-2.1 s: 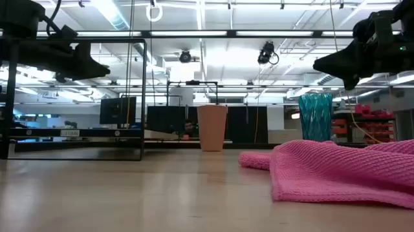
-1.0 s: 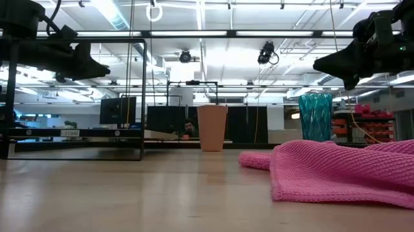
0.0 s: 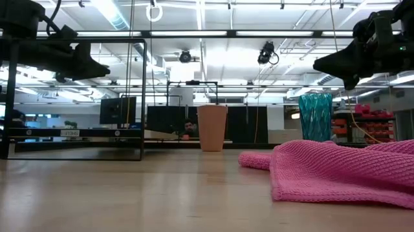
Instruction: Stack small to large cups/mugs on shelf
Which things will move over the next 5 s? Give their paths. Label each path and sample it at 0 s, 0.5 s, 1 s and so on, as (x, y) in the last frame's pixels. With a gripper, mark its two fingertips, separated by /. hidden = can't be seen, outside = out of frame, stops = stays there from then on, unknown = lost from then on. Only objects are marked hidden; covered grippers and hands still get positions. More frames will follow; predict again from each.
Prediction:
robot's left gripper: (106, 74)/(110, 72) (106, 74)/(110, 72) (106, 75)/(110, 66) (107, 70)/(110, 62) outside outside outside outside outside outside outside

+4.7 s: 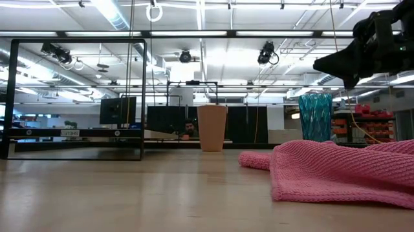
robot's left gripper: outside outside (149, 3)/(149, 3) outside outside outside outside outside outside outside outside

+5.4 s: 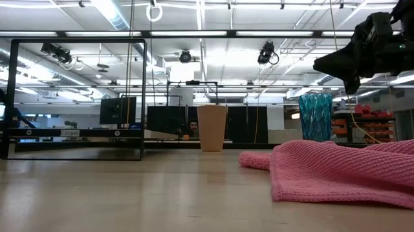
pink cup: hidden hidden hidden hidden hidden (153, 19) (155, 49) (149, 77) (137, 92) (132, 87) (125, 66)
robot's left gripper: outside outside outside outside outside (140, 10)/(140, 10) (148, 40)/(148, 40) (135, 67)/(136, 67) (139, 80)/(139, 80) (117, 79)/(117, 79) (114, 49)/(114, 49)

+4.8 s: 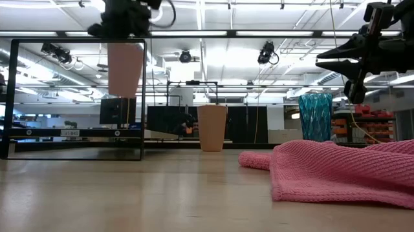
pink cup: (125, 70) (125, 61) (116, 88) (100, 87) (100, 94) (100, 93) (103, 96) stops
robot's left gripper: (116, 57)/(116, 57) (115, 50)/(115, 50) (104, 74)/(104, 74) (88, 74)/(88, 74) (89, 80)/(90, 79) (89, 79)/(90, 78) (90, 82)/(93, 81) (90, 80)/(94, 78) (101, 50)/(106, 45) (120, 29)/(123, 24) (124, 27)/(126, 22)
robot's right gripper: (317, 59)/(316, 65) (320, 56)/(318, 63) (321, 55)/(319, 62) (321, 56)/(319, 63) (321, 57)/(319, 64) (321, 57)/(319, 64) (321, 57)/(319, 64) (320, 57)/(319, 64) (319, 31)/(316, 38) outside outside

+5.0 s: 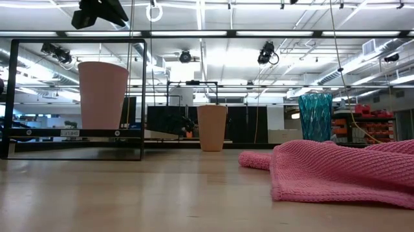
orange cup: (212, 128) (212, 128) (212, 128) (212, 128) (212, 128) (212, 128) (213, 125) (216, 114) (217, 73) (196, 48) (169, 69)
robot's left gripper: (124, 27)/(126, 22) (124, 27)/(126, 23) (124, 27)/(126, 24) (123, 29)/(124, 26) (123, 29)/(124, 26) (122, 30)/(124, 27) (122, 31)/(123, 28) (122, 32)/(124, 29) (118, 36)/(119, 35) (104, 35)/(105, 35) (104, 38)/(105, 37)
robot's right gripper: outside (236, 34)/(238, 36) (225, 71)/(229, 74) (222, 97)/(227, 100) (219, 106)/(223, 109) (217, 112)/(221, 114) (219, 114)/(221, 115) (220, 111)/(220, 111) (227, 57)/(227, 57) (207, 36)/(207, 36) (175, 65)/(175, 65)

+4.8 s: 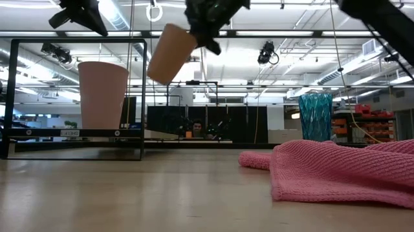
orange cup: (170, 54) (166, 91) (165, 95) (163, 99) (161, 103) (159, 104) (155, 104) stops
robot's left gripper: (107, 36)/(107, 36) (104, 40)/(104, 39) (109, 48)/(110, 47) (111, 49)/(112, 48) (111, 49)/(112, 48) (110, 49)/(112, 48) (110, 49)/(113, 48) (110, 50)/(113, 48) (123, 49)/(128, 43) (136, 77)/(144, 72) (137, 92)/(147, 87)
robot's right gripper: (182, 49)/(182, 49) (177, 81)/(177, 81) (175, 82)/(175, 82) (175, 88)/(175, 88) (172, 89)/(172, 89) (169, 87)/(171, 89) (162, 82)/(164, 84) (163, 82)/(165, 84) (167, 78)/(169, 80) (211, 41)/(212, 44) (220, 29)/(221, 32)

